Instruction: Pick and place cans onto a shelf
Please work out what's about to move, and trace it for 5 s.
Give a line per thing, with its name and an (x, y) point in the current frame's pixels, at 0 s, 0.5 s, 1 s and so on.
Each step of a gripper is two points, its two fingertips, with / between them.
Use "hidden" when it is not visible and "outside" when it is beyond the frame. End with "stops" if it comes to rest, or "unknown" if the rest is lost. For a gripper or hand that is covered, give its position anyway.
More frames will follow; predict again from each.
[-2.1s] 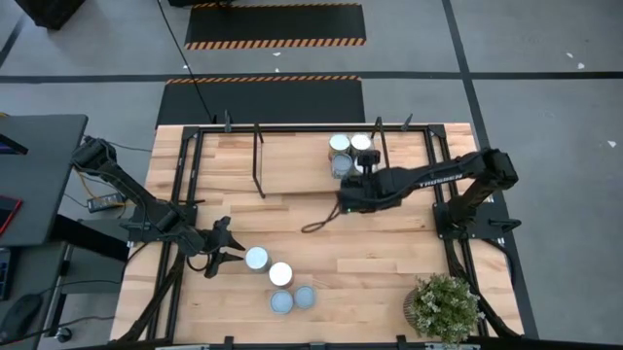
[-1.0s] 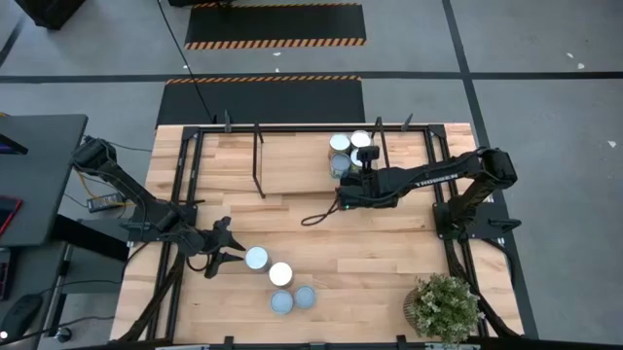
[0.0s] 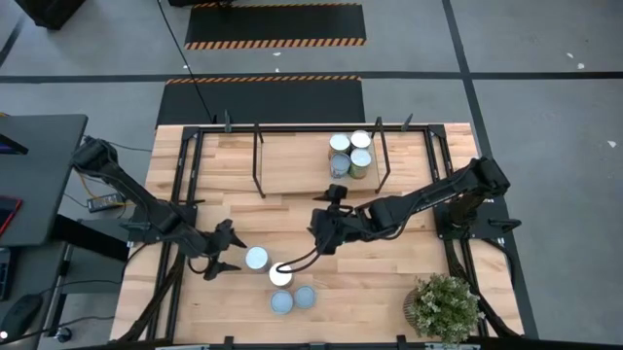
dark-labelled can: (258, 260) (259, 261) (259, 262) (260, 266) (260, 261) (269, 242) (284, 225) (285, 220) stops
robot's left gripper: (246, 248)/(241, 269) (254, 253)/(248, 275) (260, 253)/(255, 276) (269, 261)/(262, 284) (268, 261)/(262, 282) (276, 229)/(276, 250) (290, 212)/(292, 233) (293, 206)/(297, 229) stops
robot's right gripper: (308, 227)/(314, 199) (306, 230)/(313, 202) (303, 234)/(308, 206) (301, 236)/(307, 207) (300, 237)/(305, 208) (294, 235)/(299, 206) (289, 240)/(292, 210) (285, 232)/(288, 202) stops

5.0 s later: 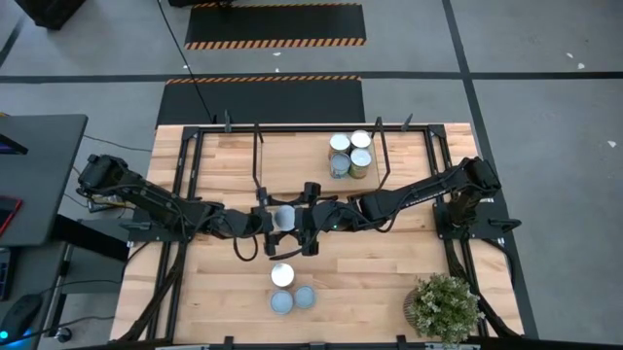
dark-labelled can: (286, 219) (289, 216) (295, 195) (296, 178) (296, 166) (305, 166) (307, 165) hidden hidden hidden hidden
robot's left gripper: (293, 204)/(297, 226) (289, 199)/(294, 225) (271, 197)/(276, 224) (268, 217)/(269, 244) (262, 225)/(263, 251) stops
robot's right gripper: (284, 229)/(286, 205) (286, 227)/(288, 203) (293, 212)/(295, 188) (291, 179)/(295, 159) (291, 175)/(295, 156) (299, 176)/(305, 154) (297, 173)/(304, 149) (290, 175)/(296, 152) (299, 166)/(304, 144) (307, 159)/(312, 137) (309, 158)/(312, 136)

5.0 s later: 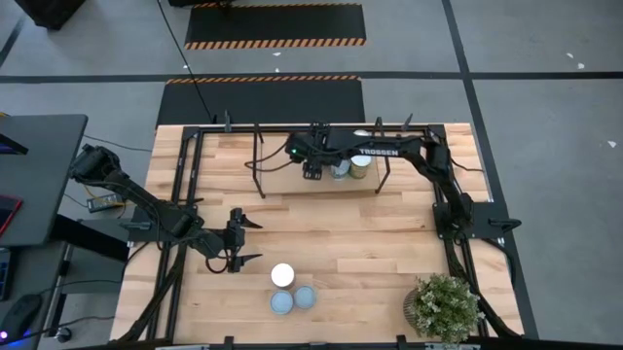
orange-labelled can: (282, 276) (282, 276) (282, 276) (282, 276) (282, 276) (282, 276) (282, 276) (289, 258) (290, 254) (292, 249) (294, 244)
robot's left gripper: (262, 228)/(262, 254) (263, 228)/(262, 254) (263, 228)/(262, 254) (263, 228)/(262, 254) (262, 229)/(263, 254) (266, 244)/(263, 269) (273, 256)/(268, 281) (280, 242)/(280, 267) (281, 244)/(280, 269) (280, 255)/(275, 281) (282, 245)/(280, 271)
robot's right gripper: (309, 158)/(312, 136) (315, 166)/(316, 143) (321, 157)/(322, 135) (313, 167)/(314, 144) (284, 235)/(286, 208) (296, 279)/(298, 251) (295, 282)/(299, 255) (298, 264)/(302, 239) (302, 259)/(306, 234) (313, 233)/(315, 210) (313, 245)/(314, 221)

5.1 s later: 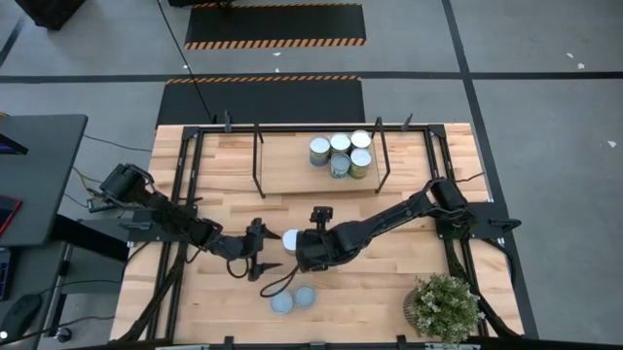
robot's left gripper: (282, 240)/(282, 266) (281, 224)/(286, 248) (280, 223)/(285, 247) (282, 235)/(282, 260) (278, 237)/(278, 261) (274, 239)/(273, 264) stops
robot's right gripper: (309, 244)/(311, 220) (304, 257)/(307, 233) (307, 267)/(310, 242) (289, 263)/(291, 236) (279, 253)/(278, 225) (287, 250)/(286, 223) (292, 248)/(292, 224) (290, 224)/(292, 201) (301, 190)/(304, 169) (306, 181)/(311, 160) (310, 175)/(315, 153)

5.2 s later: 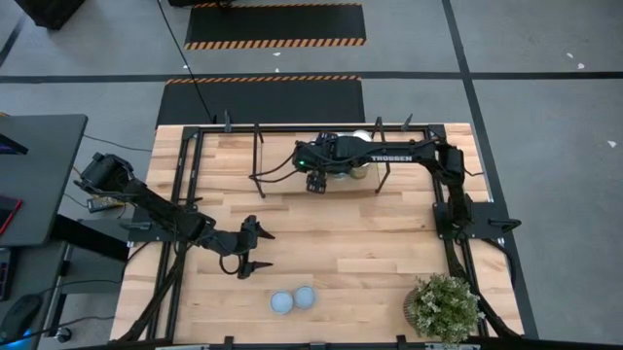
can with blue-grey lid: (281, 301) (281, 301) (281, 301) (281, 301) (281, 301) (281, 301) (282, 302) (283, 304) (284, 300) (289, 280) (294, 261)
robot's left gripper: (275, 239)/(273, 264) (275, 239)/(273, 264) (259, 272)/(247, 295) (262, 277)/(249, 302) (256, 283)/(243, 309) (262, 277)/(252, 304) (276, 288)/(265, 315) (288, 293)/(278, 320) (290, 294)/(282, 318) (295, 272)/(289, 292) (300, 252)/(294, 272)
robot's right gripper: (311, 174)/(317, 151) (312, 173)/(317, 150) (305, 202)/(311, 177) (300, 271)/(306, 244) (294, 304)/(300, 275) (305, 300)/(312, 273) (303, 298)/(309, 271) (302, 298)/(309, 271) (305, 298)/(311, 272) (315, 277)/(324, 250) (307, 274)/(314, 247)

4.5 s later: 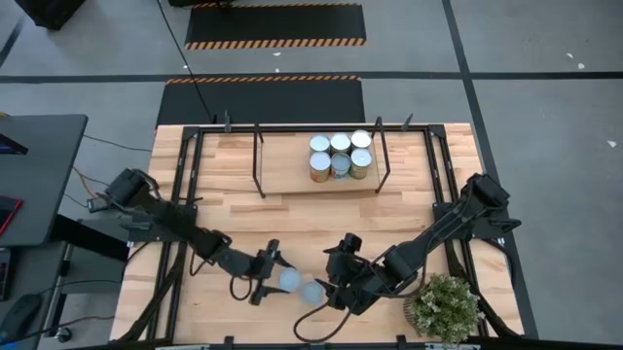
can with blue-grey lid: (289, 280) (294, 261) (301, 239) (301, 239) (301, 240) (301, 240) (302, 240) (302, 240) (302, 240) (301, 237) (299, 227)
robot's left gripper: (295, 272)/(289, 292) (300, 252)/(294, 272) (306, 231)/(302, 249) (306, 226)/(302, 251) (301, 228)/(294, 254) (285, 229)/(278, 255) (278, 231)/(271, 258) stops
robot's right gripper: (315, 277)/(324, 250) (307, 274)/(314, 247) (311, 263)/(318, 238) (310, 261)/(317, 235) (301, 254)/(308, 229) (296, 254)/(301, 229) (291, 246)/(296, 222) (293, 246)/(298, 222) (296, 248)/(301, 225) (298, 246)/(302, 226) (295, 235)/(298, 216)

